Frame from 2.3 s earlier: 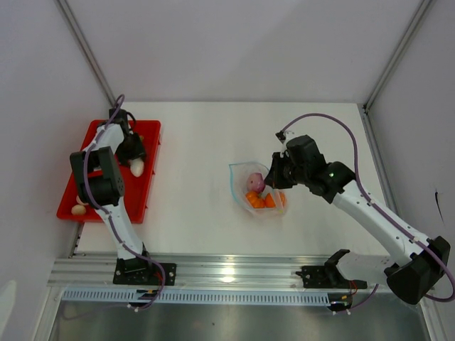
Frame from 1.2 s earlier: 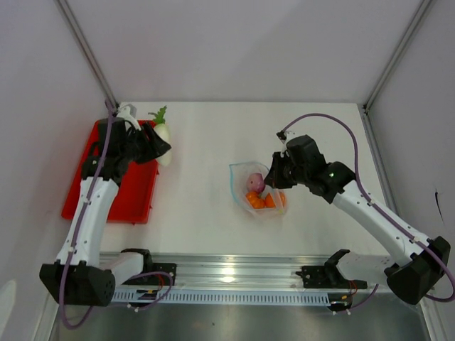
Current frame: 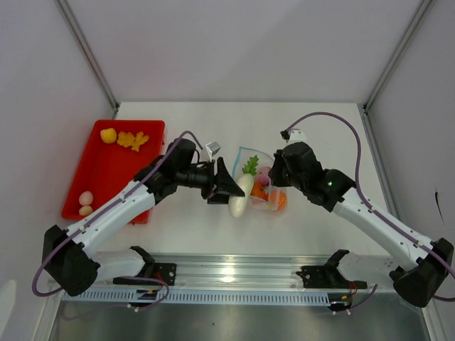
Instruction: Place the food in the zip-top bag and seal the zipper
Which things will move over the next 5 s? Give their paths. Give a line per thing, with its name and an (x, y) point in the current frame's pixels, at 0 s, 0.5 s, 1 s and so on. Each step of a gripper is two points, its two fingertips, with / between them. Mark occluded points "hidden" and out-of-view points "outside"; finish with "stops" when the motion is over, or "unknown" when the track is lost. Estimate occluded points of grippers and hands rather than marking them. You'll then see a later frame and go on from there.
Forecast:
white radish with green leaves: (242, 190) (245, 193) (238, 192) (245, 193) (256, 197) stops
clear zip-top bag with blue zipper: (259, 180) (260, 189) (256, 193) (253, 194) (250, 194) stops
purple onion: (264, 176) (260, 181) (255, 182) hidden (249, 185) stops
small orange pumpkin: (259, 193) (257, 200) (255, 200) (258, 202) (253, 203) (248, 201) stops
robot's left gripper: (237, 201)/(244, 195) (241, 205)/(249, 195) (236, 202)/(242, 190) (237, 200)/(246, 182) (229, 188)/(244, 173) (185, 177)/(203, 163) (128, 176)/(144, 156) (92, 201)/(106, 179) (81, 205)/(96, 186) (82, 203)/(98, 187) (81, 206)/(97, 193)
robot's right gripper: (269, 173)/(269, 173) (261, 182)/(261, 182) (260, 185)/(260, 185) (254, 188)/(254, 188) (253, 184)/(253, 184) (259, 181)/(259, 181) (258, 182)/(258, 182) (256, 183)/(256, 183) stops

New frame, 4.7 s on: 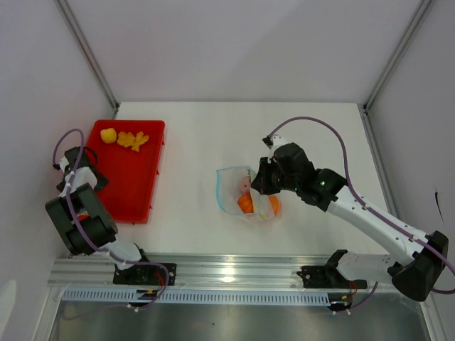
pinkish egg: hidden hidden hidden hidden hidden hidden (134, 145) (180, 162) (229, 179) (244, 193) (241, 200)
robot's left gripper: (81, 205)/(98, 190) (79, 207)/(96, 194) (76, 203)/(92, 191) (77, 206)/(92, 194) (80, 204)/(89, 196) (79, 198)/(88, 189) (100, 162)/(110, 152) (189, 162)/(197, 165) (229, 178)/(236, 184) (236, 174)/(248, 179) (228, 167)/(250, 177)
robot's right gripper: (252, 185)/(252, 185) (254, 185)/(254, 185) (257, 184)/(257, 184) (257, 184)/(257, 184) (257, 184)/(257, 184) (256, 185)/(256, 185) (256, 184)/(256, 184) (256, 180)/(256, 180) (258, 179)/(258, 179) stops

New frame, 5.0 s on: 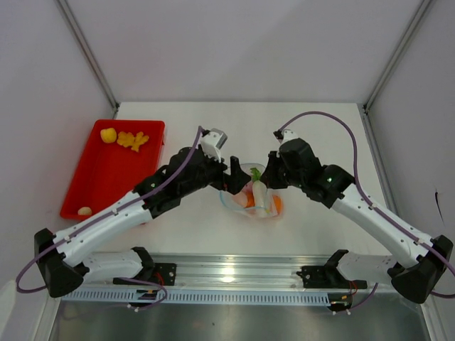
white radish with green leaves: (259, 193) (259, 193) (259, 193) (259, 193) (256, 191) (255, 186) (256, 176) (257, 153) (262, 167) stops
clear zip-top bag with blue zipper: (250, 191) (250, 191) (250, 191) (251, 190) (247, 187) (249, 181) (250, 168) (253, 154) (253, 161) stops
pinkish egg: (240, 200) (240, 200) (240, 200) (240, 199) (236, 198) (238, 193) (238, 180) (241, 163) (242, 170) stops
purple onion: (248, 185) (248, 185) (248, 185) (248, 185) (244, 182) (245, 179) (244, 172) (246, 151) (253, 161) stops
small orange pumpkin: (250, 201) (250, 201) (250, 201) (250, 201) (246, 199) (248, 196) (249, 184) (251, 164) (253, 176) stops
orange fruit: (272, 204) (272, 204) (272, 204) (272, 203) (269, 201) (270, 196) (271, 188) (273, 165) (276, 179) stops
robot's left gripper: (228, 167)/(250, 177) (183, 139)/(209, 139) (144, 142)/(164, 128) (141, 157)/(150, 137) (142, 158)/(150, 138) (134, 165)/(142, 144) (129, 167)/(136, 146) (132, 168)/(140, 147) (98, 186)/(113, 167) (80, 206)/(99, 192) (80, 205)/(102, 196)
robot's right gripper: (261, 178)/(261, 178) (261, 178)/(261, 178) (261, 178)/(261, 178) (260, 179)/(260, 179) (257, 173)/(257, 173) (261, 167)/(261, 167) (257, 158)/(257, 158) (264, 141)/(264, 141) (260, 148)/(260, 148) (258, 151)/(258, 151) (256, 154)/(256, 154)

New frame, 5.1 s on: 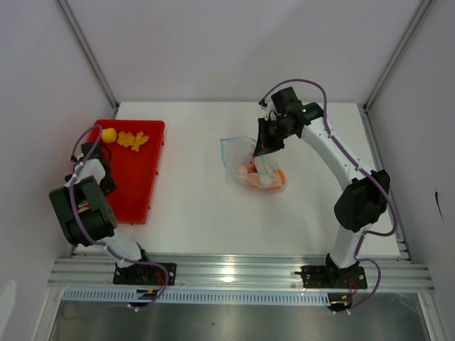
cream garlic bulb: (85, 211) hidden hidden hidden hidden (205, 124) (231, 131) (243, 147) (248, 167) (251, 174) (251, 176)
robot's left gripper: (80, 206)/(102, 197) (74, 215)/(97, 205) (76, 220)/(91, 214) (78, 217)/(87, 214) (96, 193)/(104, 188) (178, 136)/(184, 132) (233, 126)/(236, 125) (244, 148)/(249, 148) (240, 147)/(253, 150) (184, 126)/(203, 124) (137, 151)/(153, 138)
robot's right gripper: (255, 155)/(255, 155) (257, 157)/(257, 157) (260, 156)/(260, 156) (260, 157)/(260, 157) (264, 152)/(264, 152) (260, 150)/(260, 150) (261, 150)/(261, 150) (262, 144)/(262, 144) (262, 144)/(262, 144) (262, 147)/(262, 147) (261, 153)/(261, 153)

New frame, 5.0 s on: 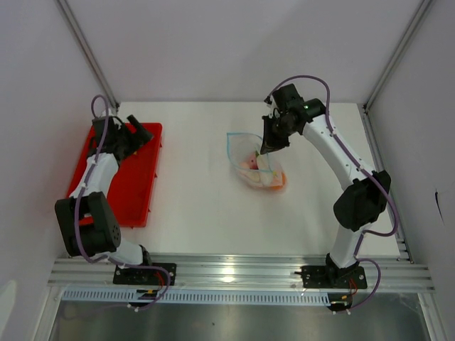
yellow ginger root: (130, 143) (130, 143) (130, 143) (132, 143) (134, 143) (136, 143) (137, 143) (137, 143) (137, 142) (137, 141) (136, 134)
robot's left gripper: (136, 148)/(153, 135) (136, 165)/(144, 146) (131, 164)/(134, 145) (129, 153)/(131, 136) (134, 150)/(137, 137) (136, 151)/(140, 138) (137, 153)/(141, 142) (145, 154)/(149, 143) (143, 151)/(145, 142) (141, 147)/(142, 143) (137, 141)/(139, 137)

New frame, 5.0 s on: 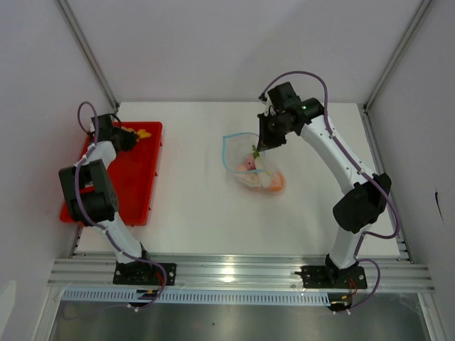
cream garlic bulb: (250, 179) (248, 175) (249, 175) (249, 175) hidden (249, 188) (246, 187) stops
yellow ginger root: (136, 134) (148, 130) (177, 140) (207, 150) (233, 160) (237, 163) (240, 168) (243, 174) stops
robot's left gripper: (137, 141)/(139, 137) (151, 141)/(153, 138) (193, 124)/(195, 122) (224, 154)/(227, 152) (225, 167)/(228, 165) (229, 168)/(232, 165) (233, 174)/(246, 163) (203, 160)/(220, 147) (147, 153)/(165, 138) (107, 160)/(126, 146) (96, 149)/(116, 140)
robot's right gripper: (258, 150)/(258, 150) (256, 146)/(256, 146) (260, 145)/(260, 145) (261, 148)/(261, 148) (254, 152)/(254, 152) (255, 164)/(255, 164) (247, 158)/(247, 158) (253, 155)/(253, 155) (256, 155)/(256, 155) stops

